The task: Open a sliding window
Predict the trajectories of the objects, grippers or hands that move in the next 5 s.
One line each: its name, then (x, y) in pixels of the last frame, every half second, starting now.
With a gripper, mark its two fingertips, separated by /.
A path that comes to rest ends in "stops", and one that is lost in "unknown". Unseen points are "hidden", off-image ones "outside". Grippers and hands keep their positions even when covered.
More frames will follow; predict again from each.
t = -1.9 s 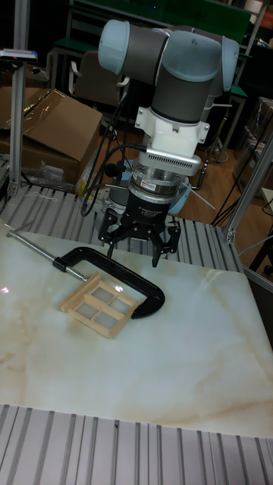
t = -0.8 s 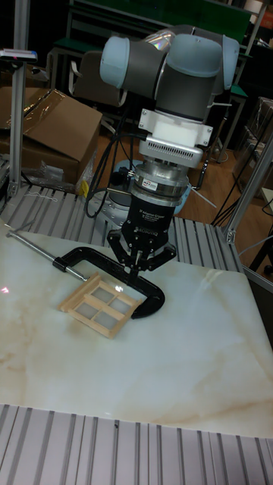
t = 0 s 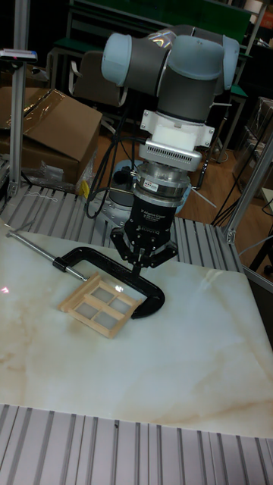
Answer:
black two-finger robot gripper: (133, 281)/(136, 282) (134, 276)/(137, 276) (130, 274)/(134, 275) (123, 280)/(126, 281) (119, 286)/(123, 286) (116, 290)/(120, 291) (113, 290)/(117, 291) (106, 283)/(110, 283) (103, 279)/(107, 279) (104, 280)/(107, 281) (103, 292)/(106, 292)

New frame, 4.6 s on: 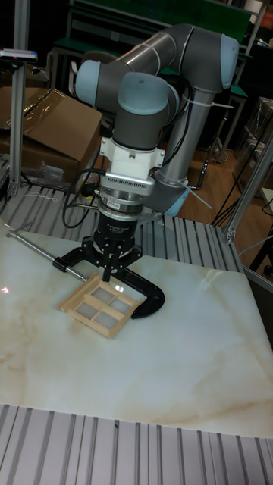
black two-finger robot gripper: (104, 281)/(107, 281) (102, 294)/(106, 295) (101, 308)/(104, 309) (99, 322)/(102, 322) (100, 322)/(103, 323) (100, 323)/(104, 323) (101, 323)/(105, 323) (101, 322)/(104, 322) (100, 321)/(104, 321) (101, 320)/(104, 320) (105, 319)/(108, 320)

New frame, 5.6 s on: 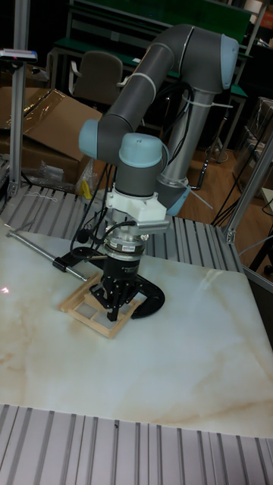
wood-framed frosted sliding window pane: (106, 320) (106, 320) (105, 320) (105, 320) (104, 319) (103, 319) (102, 319) (101, 318) (100, 317) (99, 317) (96, 315)
black two-finger robot gripper: (110, 319)/(113, 321) (107, 319)/(110, 320) (104, 318)/(107, 319) (101, 317)/(104, 319) (100, 316)/(103, 318) (99, 316)/(102, 317) (98, 315)/(101, 317) (97, 315)/(100, 317) (95, 314)/(98, 316) (94, 313)/(97, 315) (91, 312)/(94, 313)

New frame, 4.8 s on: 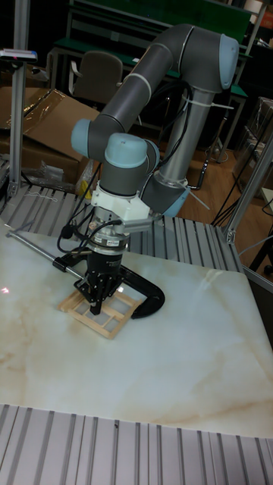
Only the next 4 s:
wood-framed frosted sliding window pane: (98, 316) (94, 314) (89, 311) (87, 309) stops
black two-finger robot gripper: (93, 313)/(96, 315) (89, 310)/(92, 312) (84, 308)/(87, 309) (82, 305)/(85, 307) (83, 302)/(86, 304) (84, 299)/(87, 301) (84, 295)/(87, 297) (83, 290)/(86, 291) (83, 284)/(86, 285)

